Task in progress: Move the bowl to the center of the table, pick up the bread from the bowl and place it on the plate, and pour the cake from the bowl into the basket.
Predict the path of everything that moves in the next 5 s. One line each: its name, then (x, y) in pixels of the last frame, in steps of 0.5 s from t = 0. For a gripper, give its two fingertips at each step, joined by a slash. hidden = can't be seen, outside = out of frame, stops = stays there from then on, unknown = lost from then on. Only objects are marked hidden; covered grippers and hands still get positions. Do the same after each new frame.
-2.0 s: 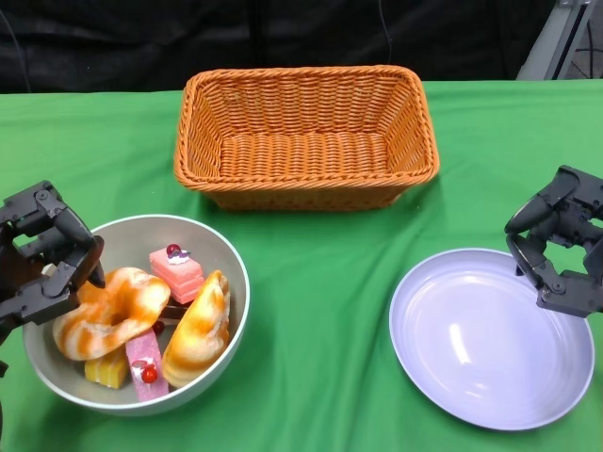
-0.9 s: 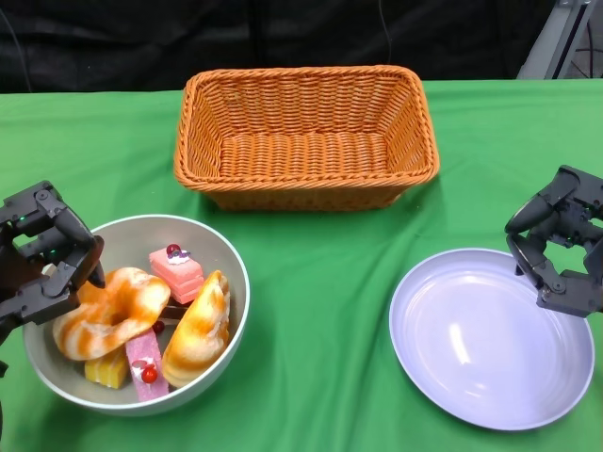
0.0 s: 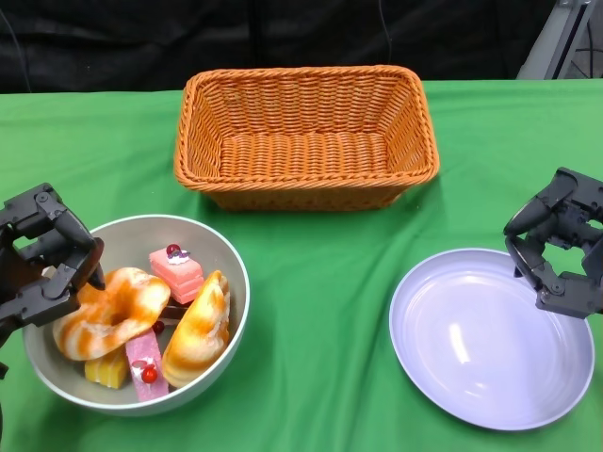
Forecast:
pale grey-green bowl: (137, 315) (137, 315) (137, 315) (137, 315) (137, 315) (137, 315) (142, 317) (166, 320) (207, 324) (245, 327) (276, 329)
golden ring bread: (198, 331) (198, 331) (198, 331) (198, 331) (198, 331) (198, 331) (204, 331) (231, 330) (271, 328) (306, 329) (335, 330)
orange-striped ring bread: (111, 314) (111, 314) (111, 314) (111, 314) (111, 314) (111, 314) (115, 315) (137, 323) (174, 332) (209, 335) (237, 338)
pink cake slice with cherry: (177, 273) (177, 273) (177, 273) (177, 273) (177, 273) (177, 273) (180, 274) (196, 276) (224, 278) (253, 279) (278, 281)
purple cake slice with cherry: (147, 364) (147, 364) (147, 364) (147, 364) (147, 364) (147, 364) (153, 366) (181, 371) (224, 374) (260, 377) (290, 380)
yellow cake slice: (108, 362) (108, 362) (108, 362) (108, 362) (108, 362) (108, 362) (114, 363) (139, 370) (180, 378) (215, 382) (244, 385)
chocolate cake slice: (168, 313) (168, 313) (168, 313) (168, 313) (168, 313) (168, 313) (172, 314) (193, 316) (228, 317) (259, 319) (286, 320)
left gripper: (100, 242)/(94, 249) (100, 242)/(94, 249) (87, 234)/(81, 241) (60, 229)/(44, 221) (34, 223)/(7, 200) (36, 224)/(10, 214) (43, 217)/(43, 235) (61, 216)/(89, 244) (89, 225)/(121, 259) (115, 230)/(150, 263) (135, 234)/(169, 262)

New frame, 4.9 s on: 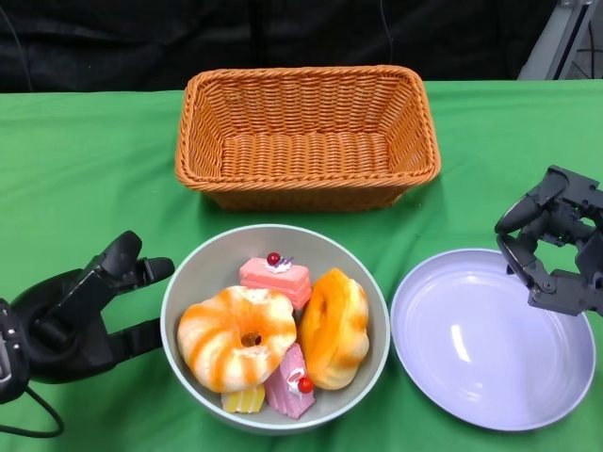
pink cake slice with cherry: (276, 281) (284, 282) (291, 283) stops
chocolate cake slice: (285, 320) (291, 321) (297, 322) stops
left gripper: (135, 234)/(173, 266) (135, 238)/(152, 242) (136, 242)/(131, 218) (122, 243)/(119, 197) (116, 244)/(124, 218) (115, 243)/(126, 226) (115, 243)/(126, 225) (115, 244)/(126, 226) (115, 244)/(126, 226) (114, 243)/(126, 225) (108, 241)/(120, 223)
right gripper: (499, 237)/(497, 230) (498, 238)/(496, 230) (497, 238)/(495, 231) (504, 254)/(489, 235) (468, 305)/(416, 239) (431, 309)/(357, 237) (407, 307)/(328, 252) (392, 322)/(312, 281) (382, 334)/(301, 304) (377, 339)/(300, 311) (369, 343)/(296, 319)

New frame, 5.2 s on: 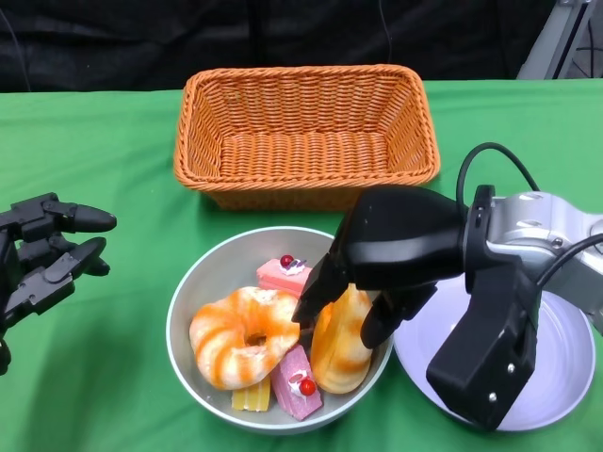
golden ring bread: (342, 332) (342, 332) (342, 332) (341, 334) (338, 337) (334, 339) (331, 314) (330, 275) (375, 266) (411, 258) (431, 268)
orange-striped ring bread: (245, 337) (245, 337) (245, 337) (245, 337) (244, 337) (241, 336) (241, 336) (243, 343) (243, 343) (244, 343) (258, 337)
pink cake slice with cherry: (291, 283) (291, 283) (291, 283) (291, 283) (291, 283) (292, 283) (293, 279) (294, 273) stops
purple cake slice with cherry: (296, 380) (296, 380) (296, 380) (295, 381) (292, 381) (287, 380) (287, 375) (299, 370) (299, 370) (300, 370) (309, 364)
yellow cake slice: (252, 383) (252, 383) (252, 383) (252, 383) (251, 383) (245, 383) (245, 381) (256, 384) (256, 384) (258, 385) (265, 387)
right gripper: (367, 344)/(295, 322) (376, 341)/(303, 326) (379, 347)/(306, 328) (371, 358)/(301, 342) (364, 361)/(301, 346) (353, 363)/(299, 349) (348, 338)/(296, 319) (350, 298)/(294, 271) (394, 296)/(341, 258) (420, 285)/(380, 241) (434, 291)/(403, 245)

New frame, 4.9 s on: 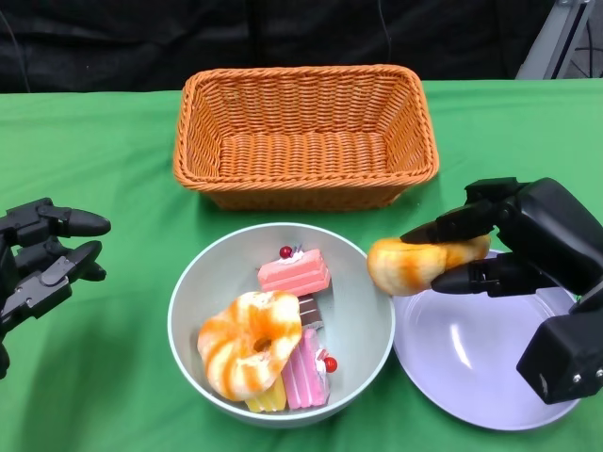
pale grey-green bowl: (282, 325) (310, 304) (267, 289) (189, 293) (186, 297) (206, 285) (201, 287) (196, 289) stops
golden ring bread: (429, 263) (439, 288) (418, 253) (392, 211) (390, 216) (395, 214) (414, 227) (434, 239) (444, 262) (451, 287) (458, 312)
orange-striped ring bread: (250, 346) (289, 304) (254, 278) (173, 290) (169, 299) (185, 278) (181, 283) (178, 288) stops
pink cake slice with cherry: (294, 273) (314, 273) (292, 266) (253, 251) (247, 254) (266, 252) (261, 252) (256, 252) stops
purple cake slice with cherry: (306, 369) (320, 342) (281, 308) (193, 312) (189, 318) (209, 296) (204, 300) (199, 303) stops
yellow cake slice: (265, 387) hidden (288, 310) hidden (162, 335) hidden hidden hidden hidden hidden hidden
left gripper: (101, 244)/(110, 226) (101, 244)/(110, 227) (102, 247)/(111, 230) (102, 249)/(111, 232) (104, 242)/(115, 222) (147, 278)/(166, 241) (145, 276)/(163, 241) (143, 274)/(160, 241) (138, 270)/(155, 236) (134, 265)/(150, 231) (129, 260)/(144, 225)
right gripper: (432, 286)/(401, 239) (440, 311)/(412, 267) (420, 279)/(397, 232) (397, 245)/(377, 190) (396, 250)/(375, 196) (400, 249)/(380, 195) (419, 262)/(399, 212) (437, 275)/(417, 229) (446, 295)/(424, 252) (453, 316)/(427, 276) (460, 337)/(431, 299)

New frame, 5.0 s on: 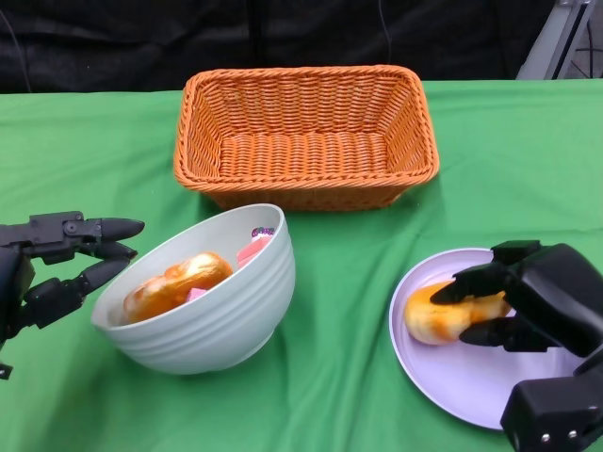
golden ring bread: (458, 312) (459, 317) (462, 331) (468, 338) (475, 342) (482, 346) stops
left gripper: (129, 260)/(144, 225) (130, 259)/(145, 227) (132, 260)/(148, 231) (132, 257)/(147, 227) (131, 251)/(144, 222) (130, 246)/(141, 217) (123, 240)/(134, 210) (112, 232)/(122, 203) (108, 228)/(117, 201) stops
right gripper: (460, 337)/(431, 299) (468, 352)/(427, 314) (477, 369)/(416, 305) (447, 354)/(381, 285) (407, 331)/(340, 263) (367, 308)/(299, 242) (344, 286)/(272, 221) (324, 280)/(251, 222) (309, 279)/(237, 229) (300, 283)/(229, 236) (297, 293)/(228, 251)

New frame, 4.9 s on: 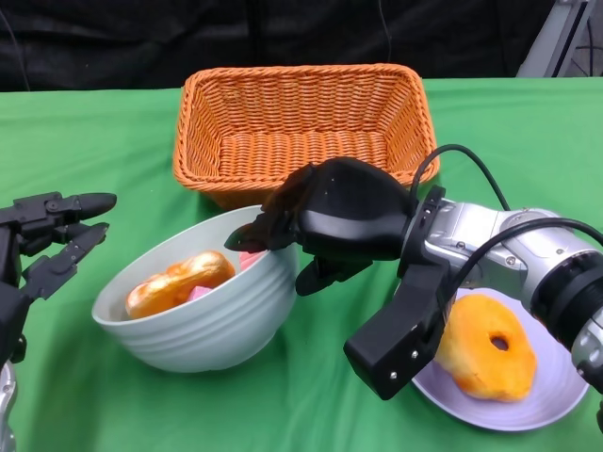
pale grey-green bowl: (197, 289) (197, 290) (196, 291) (197, 293) (203, 305) (220, 300) (245, 290) (263, 283) (269, 282) stops
orange-striped ring bread: (180, 285) (180, 279) (179, 275) (179, 274) (182, 291) (199, 280) (225, 270) (242, 263) stops
pink cake slice with cherry: (258, 253) (261, 266) (263, 270) (264, 272) (266, 279) (285, 281) (309, 273) (326, 269) (331, 269) stops
purple cake slice with cherry: (200, 302) (197, 307) (193, 312) (191, 323) (197, 347) (209, 342) (232, 331) (248, 324) stops
yellow cake slice: hidden (161, 313) (161, 313) (160, 316) (165, 332) (178, 322) (203, 309) (220, 301) stops
chocolate cake slice: hidden (233, 302) (233, 303) (236, 306) (244, 314) (260, 312) (283, 304) (299, 298) stops
right gripper: (297, 289)/(225, 245) (296, 308)/(238, 276) (295, 319)/(246, 295) (298, 329)/(253, 312) (308, 347)/(265, 335) (331, 350)/(288, 341) (347, 341)/(309, 333) (365, 338)/(319, 324) (362, 336)/(299, 299) (344, 329)/(264, 263) (317, 302)/(243, 234)

